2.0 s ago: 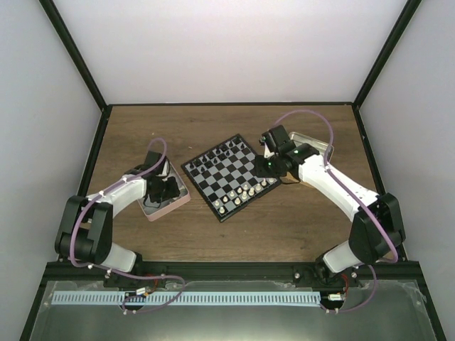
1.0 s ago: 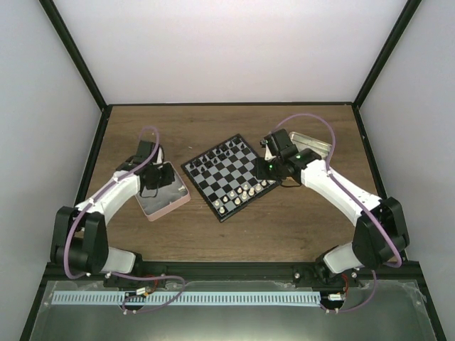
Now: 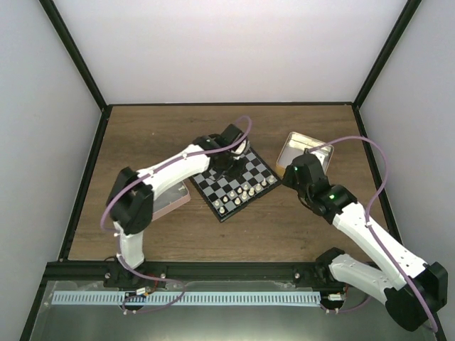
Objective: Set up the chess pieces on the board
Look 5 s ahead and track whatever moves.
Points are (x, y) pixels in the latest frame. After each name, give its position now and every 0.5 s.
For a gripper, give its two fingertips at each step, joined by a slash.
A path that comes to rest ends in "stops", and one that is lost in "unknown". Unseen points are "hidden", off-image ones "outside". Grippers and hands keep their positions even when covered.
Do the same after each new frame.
left gripper: (239, 177)/(242, 175) (242, 177)/(245, 175) (235, 179)/(239, 176) (228, 180)/(232, 178) (221, 182)/(225, 179) (214, 184)/(218, 181) (207, 185)/(212, 182) (200, 187)/(205, 184) (193, 188)/(198, 185) (186, 190)/(191, 187) (180, 190)/(186, 187)

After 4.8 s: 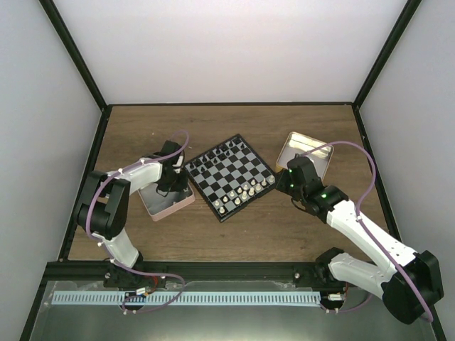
white chess pawn: hidden hidden hidden (178, 181) hidden hidden hidden hidden (206, 179) (223, 177) hidden
left gripper: (181, 191)/(187, 188) (178, 188)/(185, 185) (178, 188)/(185, 185) (177, 182)/(184, 179) (177, 183)/(183, 180) (178, 185)/(183, 183) (178, 187)/(182, 184) (182, 185)/(184, 183) (202, 181)/(203, 178) (221, 178)/(221, 175) (221, 178)/(222, 174)
right gripper: (277, 188)/(277, 183) (276, 188)/(277, 183) (276, 188)/(277, 183) (276, 188)/(277, 183) (276, 188)/(277, 183) (276, 188)/(277, 183) (272, 187)/(273, 179) (262, 186)/(263, 176) (233, 187)/(235, 180) (223, 180)/(226, 174) (222, 178)/(223, 175)

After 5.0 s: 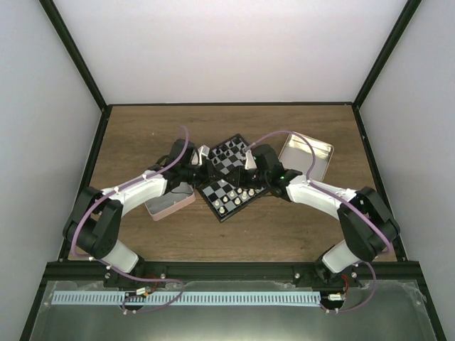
left gripper: (221, 178)/(222, 174) (210, 173)/(210, 168) (201, 170)/(201, 164) (198, 170)/(197, 164) (195, 170)/(194, 165) (188, 171)/(189, 166) (182, 172)/(183, 167) (176, 173)/(178, 169) (170, 173)/(172, 170) (164, 174)/(167, 171) (158, 175)/(161, 173)
right gripper: (222, 178)/(223, 175) (244, 174)/(244, 171) (256, 173)/(256, 170) (255, 175)/(255, 172) (255, 177)/(255, 174) (255, 176)/(255, 173) stops

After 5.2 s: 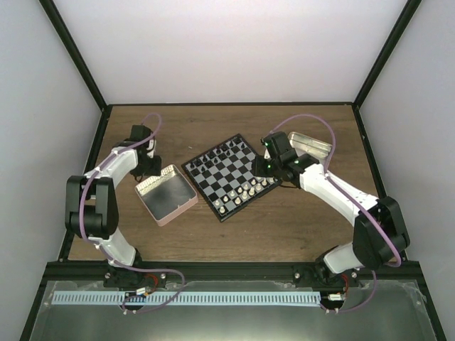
pink metal tin: (166, 195) (163, 194) (159, 195) (157, 194) (158, 191) stops
white chess knight: (178, 206) (177, 203) (175, 202) (174, 199) (176, 193) (178, 188) stops
left gripper: (155, 175)/(159, 173) (151, 177)/(155, 174) (144, 180)/(148, 178) (140, 183)/(144, 180) (140, 183)/(144, 181) (140, 184)/(144, 181) (153, 182)/(157, 179) (167, 182)/(172, 179) (173, 186)/(178, 183) stops

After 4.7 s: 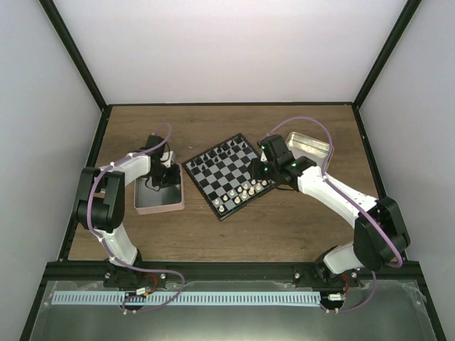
white chess knight: (178, 188) (178, 188) hidden (203, 166) hidden hidden hidden hidden (224, 190) hidden hidden
left gripper: (176, 188)/(179, 184) (176, 188)/(179, 185) (173, 188)/(175, 185) (201, 169)/(201, 165) (221, 169)/(221, 166) (222, 170)/(221, 166) (220, 171)/(219, 164) (207, 172)/(206, 164) (194, 170)/(192, 163) stops
right gripper: (250, 176)/(250, 170) (250, 176)/(249, 170) (240, 175)/(238, 168) (221, 171)/(221, 164) (217, 169)/(217, 163) (218, 166)/(218, 163) (218, 167)/(218, 165) (224, 175)/(224, 172) (226, 191)/(225, 187) (227, 200)/(226, 196) (228, 207)/(227, 204)

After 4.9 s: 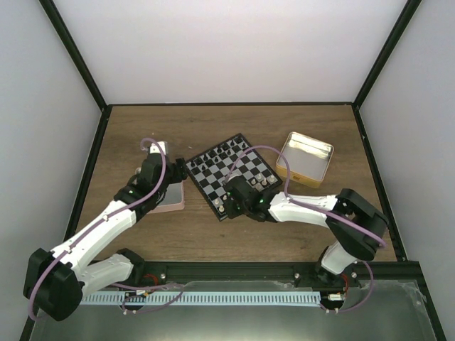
left gripper: (191, 170)/(189, 163) (191, 170)/(190, 163) (188, 172)/(187, 164) (178, 182)/(176, 175) (177, 180)/(175, 174) (178, 177)/(177, 172) (178, 176)/(178, 173) (178, 176)/(178, 173) (173, 175)/(172, 171) (198, 173)/(199, 169) (217, 181)/(220, 179)
right gripper: (228, 207)/(227, 204) (228, 207)/(227, 204) (227, 206)/(225, 200) (228, 201)/(226, 195) (230, 199)/(227, 193) (231, 198)/(228, 193) (232, 198)/(229, 193) (233, 198)/(230, 193) (234, 198)/(231, 193) (251, 196)/(250, 190) (258, 196)/(258, 191)

